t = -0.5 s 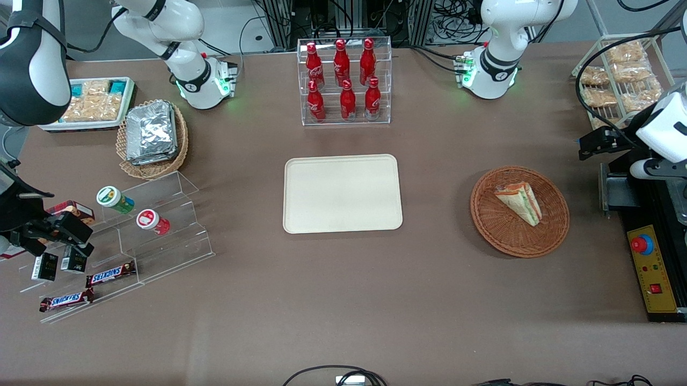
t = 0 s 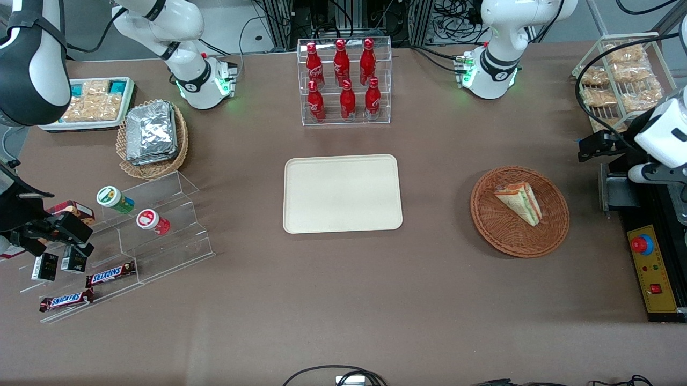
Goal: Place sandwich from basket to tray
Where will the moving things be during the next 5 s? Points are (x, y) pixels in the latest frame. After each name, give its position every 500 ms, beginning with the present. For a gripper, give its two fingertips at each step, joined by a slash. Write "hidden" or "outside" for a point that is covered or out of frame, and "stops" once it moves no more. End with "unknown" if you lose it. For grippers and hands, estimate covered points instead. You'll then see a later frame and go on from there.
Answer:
wrapped triangular sandwich: (521, 202) (521, 202) (521, 202) (521, 202) (521, 202) (521, 202) (523, 202) (531, 201) (507, 202) (457, 202) (407, 196)
gripper: (581, 158)/(626, 160) (558, 181)/(597, 177) (530, 192)/(561, 184) (521, 196)/(547, 185) (515, 201)/(539, 189) (511, 203)/(530, 192) (517, 200)/(525, 196) (530, 195)/(536, 192) (504, 192)/(512, 192) (451, 184)/(458, 185) (399, 180)/(406, 181)

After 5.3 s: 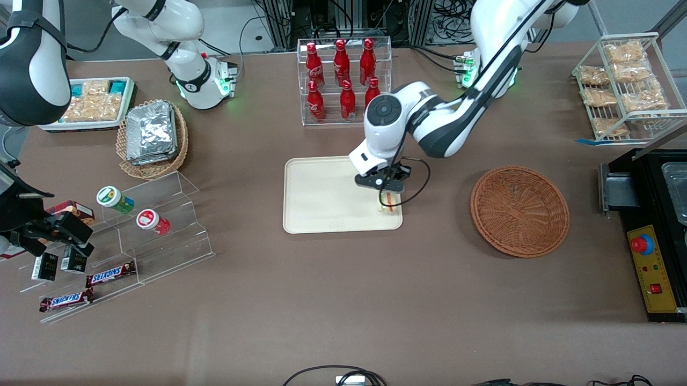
wrapped triangular sandwich: (388, 193) (378, 188) (376, 183) hidden hidden hidden (376, 182) stops
gripper: (383, 180)/(389, 181) (374, 177)/(380, 178) (374, 176)/(379, 177) (368, 176)/(384, 179) (364, 187)/(393, 189) (402, 216)/(436, 211) (448, 219)/(483, 209) (480, 214)/(519, 207) (548, 172)/(593, 172) (579, 148)/(627, 152) (575, 147)/(623, 152)

